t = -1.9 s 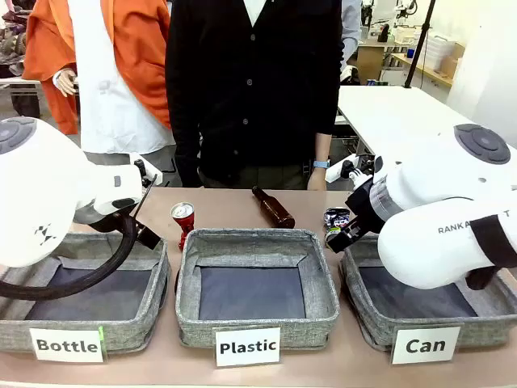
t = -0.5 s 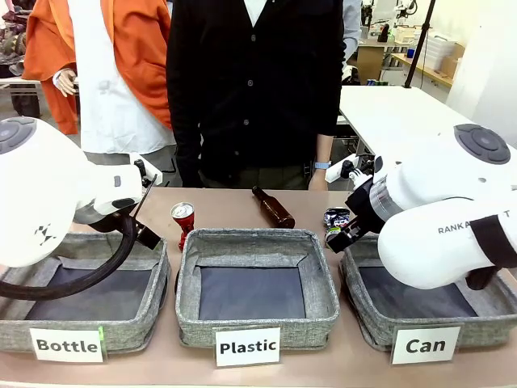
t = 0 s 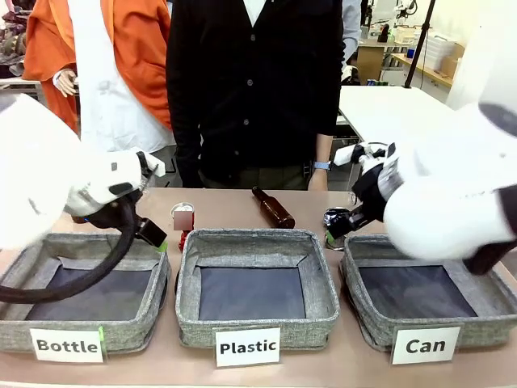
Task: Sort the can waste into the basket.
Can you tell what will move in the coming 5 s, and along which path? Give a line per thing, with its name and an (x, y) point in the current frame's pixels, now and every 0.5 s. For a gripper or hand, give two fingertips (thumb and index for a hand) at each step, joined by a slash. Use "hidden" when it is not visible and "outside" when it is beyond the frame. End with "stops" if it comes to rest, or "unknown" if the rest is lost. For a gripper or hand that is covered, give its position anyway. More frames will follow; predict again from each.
small plastic bottle with blue cap: hidden (124, 199) (124, 199) (124, 199) (124, 199) (127, 201) (192, 183) (225, 186) (241, 235) (252, 301) (258, 292)
hand on the left: outside outside outside (197, 194)/(187, 203) (165, 180)/(141, 185) (147, 198)/(117, 200) (194, 173)/(184, 197) (226, 172)/(212, 206) (239, 180)/(216, 221) (239, 178)/(218, 222) (233, 170)/(224, 186)
robot's left gripper: (163, 247)/(133, 230) (102, 216)/(81, 221) outside outside outside stops
robot's right gripper: (361, 222)/(331, 238) (411, 209)/(380, 196) outside outside outside outside (452, 196)/(415, 176) (432, 196)/(392, 187) (396, 194)/(359, 189) (367, 211)/(334, 204) (357, 229)/(324, 220)

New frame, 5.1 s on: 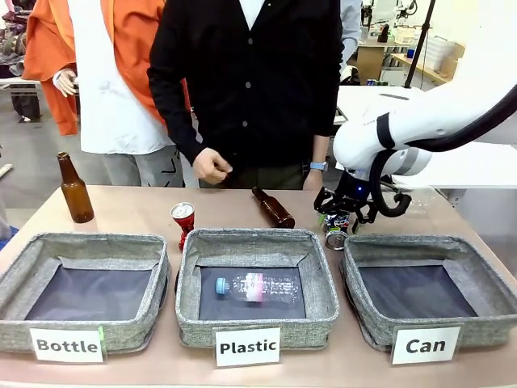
crushed black can: (336, 228) (337, 228) (340, 228) (342, 226) (348, 205) (424, 206) (444, 208) (447, 210) (449, 212) (439, 233) (405, 304)
brown glass bottle: (274, 209) (274, 209) (274, 209) (274, 209) (274, 209) (274, 209) (270, 194) (265, 176) (260, 158) (235, 149) (174, 169)
hand on the left: (230, 170)/(224, 177) outside outside outside outside outside outside outside (228, 170)/(222, 179) (220, 130)/(227, 173) (160, 165)/(167, 189)
hand on the right: (303, 196)/(309, 207) (289, 195)/(296, 206) (276, 194)/(284, 205) (272, 191)/(279, 201) (270, 177)/(271, 184) (263, 188)/(282, 204) (262, 182)/(274, 198) (263, 171)/(260, 184) (264, 159)/(246, 169) (248, 153)/(239, 165) (258, 164)/(257, 168)
robot's right gripper: (355, 231)/(323, 222) (344, 235)/(326, 231) (346, 236)/(329, 232) (338, 237)/(336, 236) (337, 220)/(337, 220) (390, 214)/(390, 214) (416, 223)/(416, 223) (416, 223)/(416, 223) (438, 235)/(438, 235) (433, 223)/(437, 237) (434, 224)/(437, 237)

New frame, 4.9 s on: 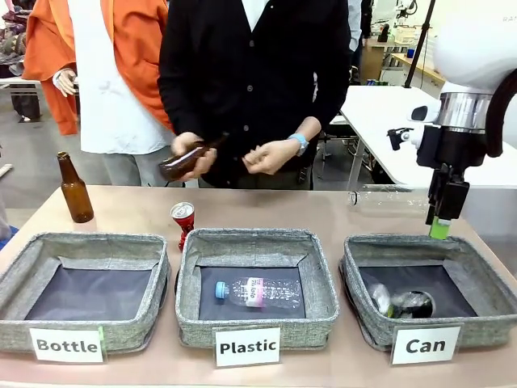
crushed black can: (401, 303) (421, 306) stops
brown glass bottle: (191, 158) (103, 213) (95, 250) (87, 287) (82, 309) (81, 311) stops
large clear plastic bottle: (392, 200) (392, 200) (392, 200) (392, 200) (392, 200) (392, 200) (392, 200) (392, 200) (392, 200) (371, 202) (334, 196)
hand on the left: (178, 154)/(184, 179) (89, 209)/(99, 231) (131, 194)/(136, 211) (174, 179)/(173, 191) (200, 170)/(195, 179) outside outside outside outside outside outside
hand on the right: (247, 158)/(244, 161) (301, 188)/(307, 196) (296, 191)/(302, 200) (291, 193)/(298, 204) (290, 194)/(296, 206) (294, 194)/(300, 206) (297, 195)/(304, 205) (295, 190)/(302, 197) (332, 169)/(349, 180) (347, 183)/(371, 206) (327, 183)/(347, 213)
robot's left gripper: outside outside outside outside outside outside outside outside (34, 183)/(31, 211) (113, 192)/(113, 184) (123, 184)/(121, 177)
robot's right gripper: (434, 221)/(438, 236) (425, 215)/(428, 216) (437, 172)/(456, 135) (451, 163)/(476, 116) (444, 162)/(466, 117) stops

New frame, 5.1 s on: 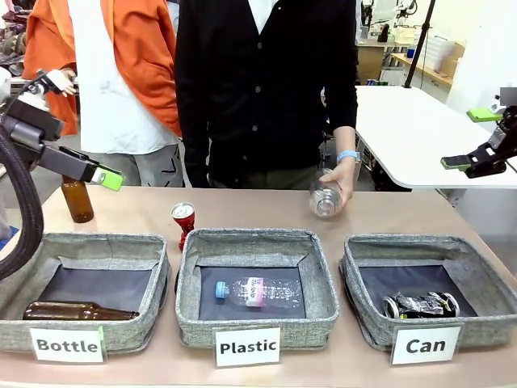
small plastic bottle with blue cap: (258, 293) (258, 293) (258, 293) (276, 306) (286, 308) stops
large clear plastic bottle: (326, 193) (297, 168) (274, 199) (254, 272) (253, 284) (254, 280) stops
brown glass bottle: (75, 189) (75, 189) (75, 189) (75, 189) (75, 189) (75, 189) (75, 189) (75, 189) (75, 189) (78, 187) (84, 181)
hand on the right: (321, 179)/(338, 210) (310, 175)/(279, 171) (300, 187)/(254, 209) (308, 183)/(284, 219) (298, 165)/(284, 170) (292, 178)/(289, 182) (289, 196)/(296, 206) (289, 196)/(296, 207) (292, 199)/(299, 210) (295, 200)/(302, 211) (298, 199)/(305, 210)
robot's left gripper: (122, 185)/(121, 177) (139, 176)/(145, 161) (151, 190)/(164, 169) (94, 187)/(115, 168) (42, 194)/(66, 168) (124, 202)/(135, 178) (160, 227)/(169, 204) (157, 220)/(166, 196) (169, 220)/(177, 196) (171, 223)/(179, 199) (81, 217)/(96, 184)

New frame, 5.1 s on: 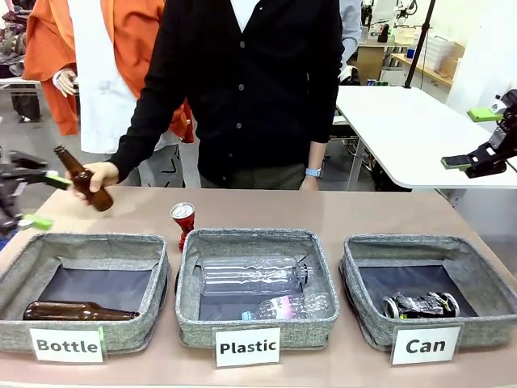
brown glass bottle: (85, 180) (142, 167) (151, 158) (114, 218) (96, 280) (97, 291) stops
hand on the left: (94, 189)/(68, 178) (151, 160)/(125, 176) (138, 148)/(153, 179) (115, 205)/(102, 240) (108, 261)/(86, 269) (111, 194)/(61, 215) outside outside outside outside outside
robot's left gripper: (58, 223)/(75, 187) outside outside outside/(18, 145) outside outside outside (91, 188)/(97, 160) (135, 220)/(148, 195) (134, 219)/(147, 194) (150, 227)/(164, 205)

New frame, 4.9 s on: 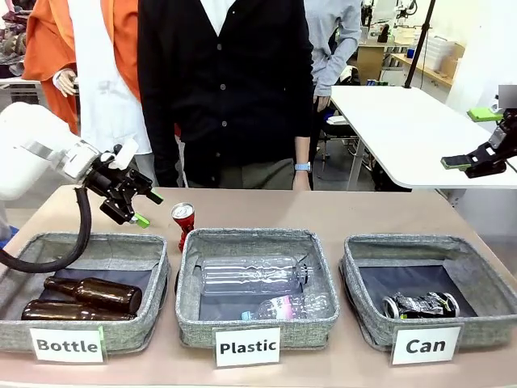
crushed red can: (185, 226) (185, 226) (185, 226) (185, 226) (186, 226) (180, 217) (162, 197) (92, 180) (67, 174) (113, 176) (223, 178)
hand on the right: (293, 196)/(300, 206) (290, 196)/(296, 207) (293, 196)/(300, 207) (304, 197)/(310, 207) (317, 198)/(323, 209) (320, 200)/(326, 210) (321, 200)/(326, 210) (321, 200)/(327, 210) (323, 200)/(329, 211) stops
robot's left gripper: (147, 226)/(162, 203) (161, 235)/(178, 214) (176, 241)/(193, 221) (184, 244)/(202, 224) (199, 239)/(201, 236) (198, 235)/(204, 229) (189, 212)/(189, 212) (112, 179)/(112, 179) (91, 194)/(91, 194) (134, 186)/(134, 186) (337, 213)/(337, 213)
robot's right gripper: (445, 162)/(469, 116) (445, 162)/(469, 116) (445, 162)/(469, 116) (445, 162)/(469, 116) (445, 162)/(469, 116) (445, 162)/(469, 116) (445, 162)/(469, 116) (445, 162)/(469, 116) (445, 162)/(469, 116) (452, 162)/(475, 116) outside

